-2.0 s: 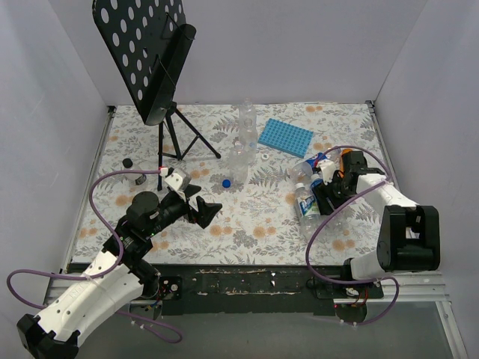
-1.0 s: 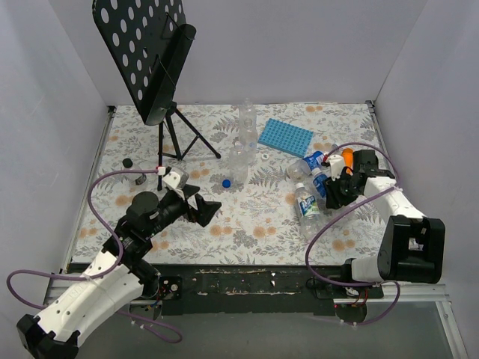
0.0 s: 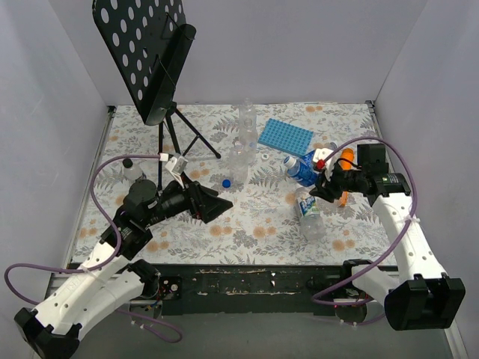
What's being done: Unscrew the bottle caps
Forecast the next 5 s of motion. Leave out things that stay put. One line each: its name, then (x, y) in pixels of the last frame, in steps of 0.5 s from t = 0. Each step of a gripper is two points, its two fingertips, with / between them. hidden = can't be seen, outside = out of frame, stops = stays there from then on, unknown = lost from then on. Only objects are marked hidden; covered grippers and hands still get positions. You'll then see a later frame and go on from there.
blue-labelled plastic bottle: (314, 180) (302, 192) (291, 204) (293, 205) (293, 206) (293, 208) (291, 210) (290, 211) (289, 213) stops
white and blue bottle cap: (288, 161) (274, 178) (261, 196) (263, 197) (263, 199) (263, 200) (261, 203) (259, 204) (258, 206) (260, 207) (261, 209)
robot's left gripper: (218, 193)/(232, 202) (223, 191)/(235, 202) (229, 190)/(241, 196) (245, 191)/(262, 195) (255, 197)/(265, 201) (260, 199)/(266, 201) (256, 204)/(262, 201) (254, 206)/(262, 198) (237, 197)/(255, 196) (223, 194)/(237, 221) (241, 197)/(247, 231)
robot's right gripper: (309, 191)/(313, 180) (300, 196)/(302, 183) (284, 213)/(282, 201) (285, 214)/(284, 202) (286, 216)/(284, 204) (286, 217)/(284, 205) (283, 219)/(282, 206) (282, 219)/(281, 207) (283, 223)/(282, 211) stops

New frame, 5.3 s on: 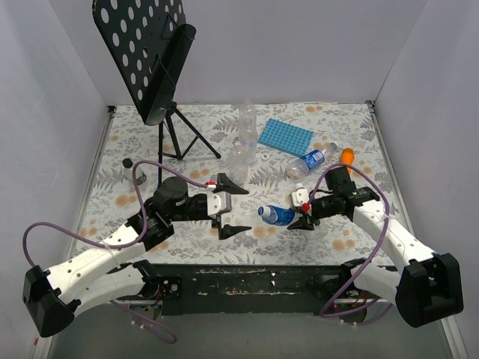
robot's left gripper: (249, 193)/(252, 228) (259, 194)/(259, 226) (266, 210)/(265, 219) (267, 209)/(268, 218) (264, 210)/(270, 211) (255, 202)/(274, 205) (235, 193)/(249, 220) (243, 201)/(249, 233) (251, 201)/(252, 233) (257, 202)/(256, 234) (265, 207)/(264, 226)

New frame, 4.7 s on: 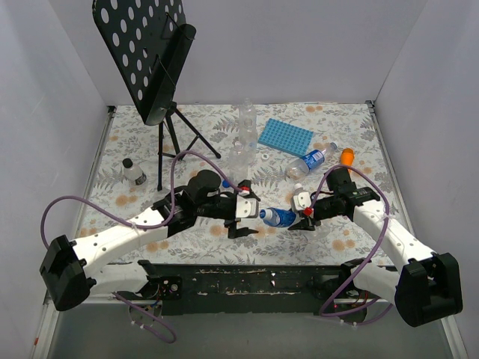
robot's left gripper: (260, 202)/(259, 232) (265, 207)/(265, 226) (267, 210)/(268, 219) (265, 207)/(271, 209) (264, 208)/(271, 207) (250, 195)/(272, 192) (234, 188)/(255, 203) (244, 198)/(249, 231) (252, 198)/(254, 231) (255, 197)/(257, 230) (264, 199)/(264, 229)

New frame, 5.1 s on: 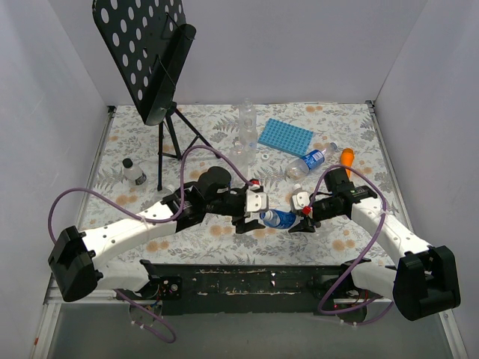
robot's left gripper: (266, 203)/(265, 226) (267, 205)/(267, 222) (267, 212)/(267, 218) (263, 211)/(268, 213) (262, 212)/(269, 210) (258, 209)/(270, 206) (241, 193)/(265, 195) (233, 182)/(254, 202) (242, 188)/(252, 220) (250, 189)/(256, 222) (256, 193)/(260, 225)

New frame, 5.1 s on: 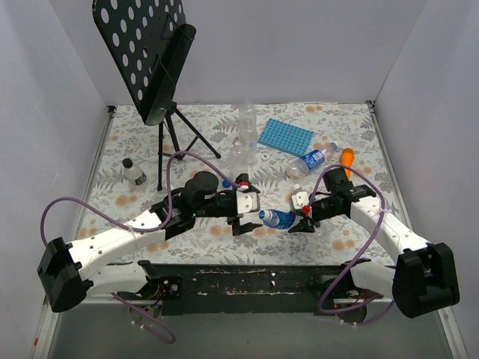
blue-labelled plastic bottle: (292, 221) (292, 221) (292, 221) (293, 221) (293, 221) (293, 221) (296, 215) (304, 203) (314, 188) (323, 172) (332, 165)
white and blue bottle cap: (263, 215) (263, 215) (263, 215) (263, 215) (264, 213) (255, 207) (247, 216) (252, 220) (261, 220) (275, 207) (286, 189)
robot's left gripper: (260, 193)/(263, 225) (266, 205)/(266, 219) (266, 208)/(267, 222) (267, 211)/(268, 219) (262, 211)/(268, 210) (253, 207)/(259, 206) (244, 213)/(250, 214) (249, 217)/(254, 219) (258, 219)/(264, 222) (279, 199)/(285, 203) (282, 184)/(288, 188)
robot's right gripper: (287, 230)/(284, 218) (287, 230)/(284, 218) (287, 230)/(284, 218) (287, 231)/(285, 219) (286, 230)/(283, 218) (287, 230)/(284, 218) (287, 225)/(285, 213) (294, 212)/(294, 199) (305, 196)/(308, 185) (315, 176)/(321, 166) (325, 174)/(332, 167)

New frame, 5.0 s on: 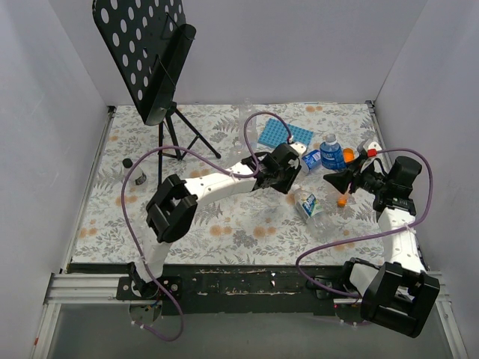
blue-labelled plastic bottle: (333, 165) (332, 166) (331, 166) (330, 169) (328, 171) (326, 173) (326, 174) (325, 174) (322, 174) (304, 165) (287, 150)
white and blue bottle cap: (287, 188) (275, 181) stops
robot's left gripper: (282, 183)/(288, 187) (271, 176)/(277, 179) (274, 172)/(288, 179) (285, 154)/(304, 163) (297, 143)/(314, 151) (312, 147)/(323, 152) (320, 152)/(326, 155) (322, 151)/(328, 153) (321, 151)/(327, 154) (304, 145)/(310, 149) (284, 127)/(292, 131)
robot's right gripper: (324, 174)/(331, 167) (323, 176)/(330, 169) (322, 177)/(329, 170) (321, 179)/(327, 171) (319, 181)/(325, 173) (316, 183)/(321, 175) (315, 185)/(319, 176) (314, 185)/(318, 176) (312, 188)/(319, 175) stops

